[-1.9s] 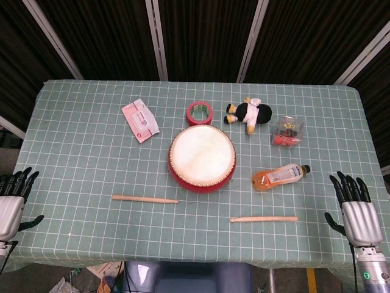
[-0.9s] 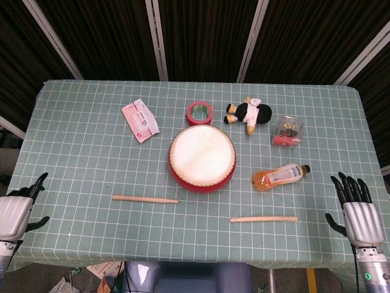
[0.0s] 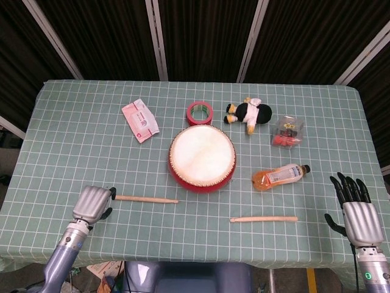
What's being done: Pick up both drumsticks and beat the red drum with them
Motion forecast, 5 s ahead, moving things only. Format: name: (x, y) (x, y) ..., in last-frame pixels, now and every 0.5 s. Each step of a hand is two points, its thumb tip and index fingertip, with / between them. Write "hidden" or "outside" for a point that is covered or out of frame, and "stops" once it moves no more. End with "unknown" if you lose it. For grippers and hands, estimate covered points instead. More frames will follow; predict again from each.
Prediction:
wooden drumstick: (145, 199) (145, 199) (144, 201) (142, 202) (138, 193) (128, 187) (118, 186) stops
left robot hand: (112, 208)/(113, 198) (125, 201)/(126, 193) (124, 202)/(125, 195) (122, 203)/(123, 197) (117, 194)/(116, 189) (106, 189)/(103, 184) (96, 189)/(92, 185) stops
right robot hand: (325, 214)/(330, 177) (324, 214)/(330, 176) (324, 214)/(330, 177) (324, 215)/(330, 178) (323, 216)/(329, 178) (313, 219)/(315, 189) (289, 222)/(287, 207) (270, 221)/(270, 211) (273, 219)/(273, 211) (279, 220)/(279, 212) (284, 221)/(284, 214)

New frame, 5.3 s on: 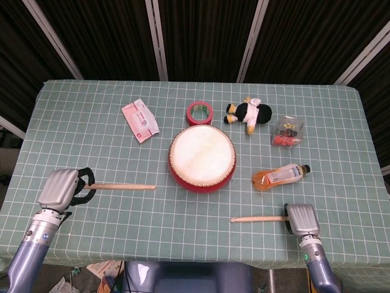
wooden drumstick: (117, 186) (115, 184) (125, 172) (142, 147) (152, 138) (148, 137) (146, 140) (168, 145) (164, 153) (166, 143) (168, 126)
wooden drumstick: (264, 219) (258, 210) (269, 180) (261, 158) (253, 142) (243, 153) (249, 148) (268, 133) (284, 131) (282, 130) (260, 138)
left robot hand: (95, 189)/(91, 184) (94, 187)/(90, 183) (103, 173)/(98, 169) (119, 148)/(116, 143) (129, 138)/(125, 134) (125, 137)/(122, 133) (124, 139)/(120, 135) (144, 143)/(141, 138) (139, 152)/(141, 145) (143, 143)/(144, 138) (144, 127)/(141, 122)
right robot hand: (286, 222)/(286, 215) (279, 214)/(280, 208) (292, 190)/(294, 184) (282, 169)/(286, 163) (272, 155)/(276, 150) (261, 164)/(264, 158) (269, 156)/(272, 150) (290, 145)/(293, 139) (304, 143)/(308, 137) (303, 142)/(307, 136) (284, 146)/(286, 140)

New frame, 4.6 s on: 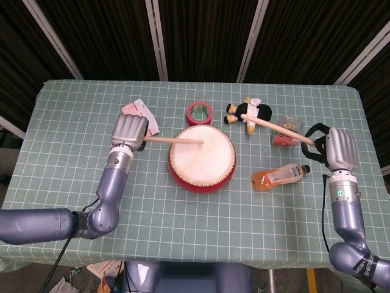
wooden drumstick: (167, 140) (169, 123) (161, 123) (164, 129) (186, 131) (167, 152) (170, 137) (166, 117) (151, 115) (148, 127) (140, 168)
wooden drumstick: (281, 129) (255, 140) (244, 157) (257, 148) (275, 139) (284, 139) (280, 136) (258, 141) (252, 157) (262, 162) (278, 188)
left robot hand: (144, 141)/(144, 136) (144, 123)/(141, 118) (136, 124)/(133, 119) (139, 128)/(136, 123) (160, 131)/(157, 126) (146, 153)/(146, 147) (148, 139)/(147, 134) (142, 122)/(138, 117) (129, 122)/(124, 117) (125, 133)/(120, 127) (118, 172)/(113, 167)
right robot hand: (303, 142)/(306, 136) (279, 146)/(281, 140) (267, 159)/(267, 152) (283, 150)/(281, 143) (297, 147)/(300, 141) (306, 148)/(309, 142) (303, 145)/(306, 139) (280, 150)/(283, 144) (274, 161)/(275, 154) (286, 165)/(287, 158) (300, 192)/(302, 186)

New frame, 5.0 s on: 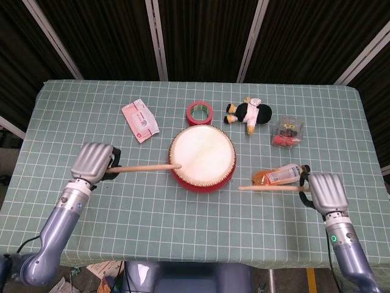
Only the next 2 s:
wooden drumstick: (140, 168) (137, 193) (136, 206) (132, 196) (121, 185)
wooden drumstick: (278, 188) (274, 207) (271, 216) (271, 216) (273, 219)
left robot hand: (118, 172)/(113, 167) (115, 197)/(112, 191) (115, 210)/(113, 204) (113, 211)/(116, 194) (107, 217)/(115, 181)
right robot hand: (300, 192)/(302, 186) (296, 210)/(297, 204) (293, 220)/(293, 213) (295, 224)/(293, 205) (300, 233)/(295, 197)

